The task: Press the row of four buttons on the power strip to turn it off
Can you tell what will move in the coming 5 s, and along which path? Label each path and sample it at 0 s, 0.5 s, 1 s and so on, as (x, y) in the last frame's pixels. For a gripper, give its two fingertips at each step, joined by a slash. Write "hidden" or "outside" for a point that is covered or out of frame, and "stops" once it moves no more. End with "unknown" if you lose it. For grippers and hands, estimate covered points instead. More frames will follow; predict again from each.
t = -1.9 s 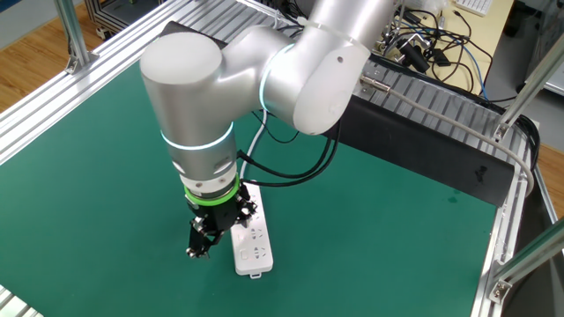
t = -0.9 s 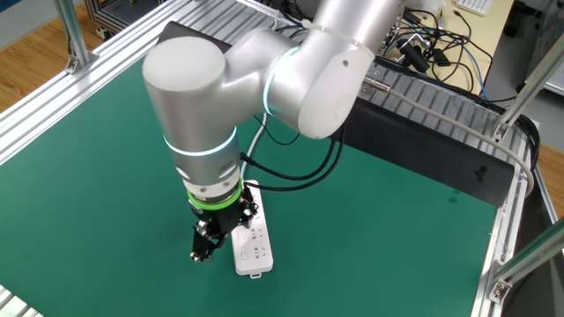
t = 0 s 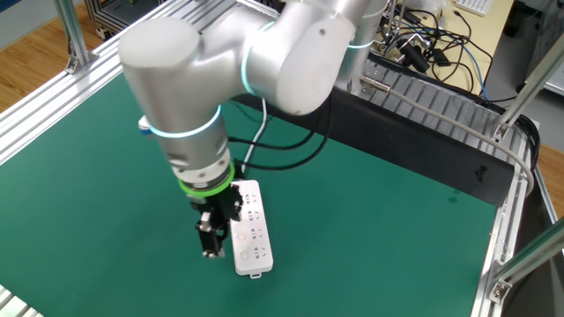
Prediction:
gripper: (225, 255)/(240, 222) (237, 254)/(248, 222) (240, 256)/(244, 222) (241, 256)/(247, 222) (235, 256)/(251, 224) (230, 256)/(256, 219) (233, 257)/(254, 217) (241, 256)/(247, 219) (245, 254)/(243, 222) stops

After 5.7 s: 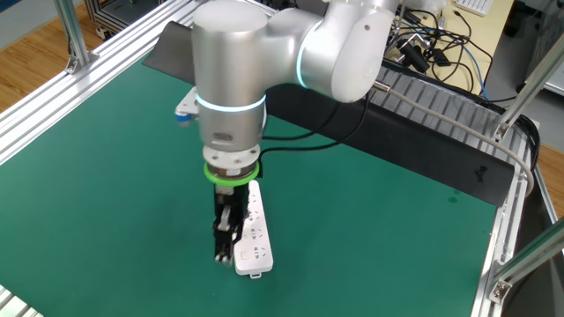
gripper: (226, 266)/(237, 236) (219, 274)/(233, 243) (213, 274)/(227, 251) (203, 279)/(225, 249) (198, 279)/(229, 244) (203, 272)/(236, 238) (201, 273)/(236, 241) (206, 272)/(241, 240) (207, 274)/(241, 242) (210, 271)/(243, 239) (211, 270)/(243, 238)

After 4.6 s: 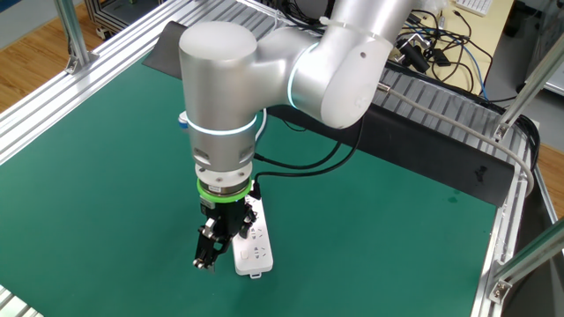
gripper: (211, 270)/(243, 238) (211, 270)/(243, 238) (208, 270)/(240, 238) (210, 271)/(241, 240) (210, 274)/(242, 242) (207, 282)/(240, 249) (205, 289)/(238, 255) (210, 291)/(243, 257) stops

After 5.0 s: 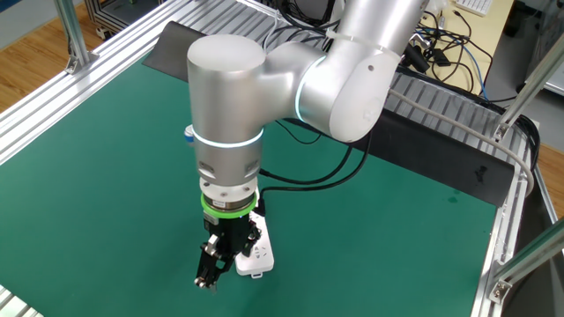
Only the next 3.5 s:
gripper: (212, 290)/(246, 258) (210, 294)/(245, 261) (211, 294)/(245, 261) (213, 293)/(246, 260) (214, 293)/(244, 257) (217, 286)/(241, 247) (229, 282)/(236, 238) (243, 264)/(231, 229)

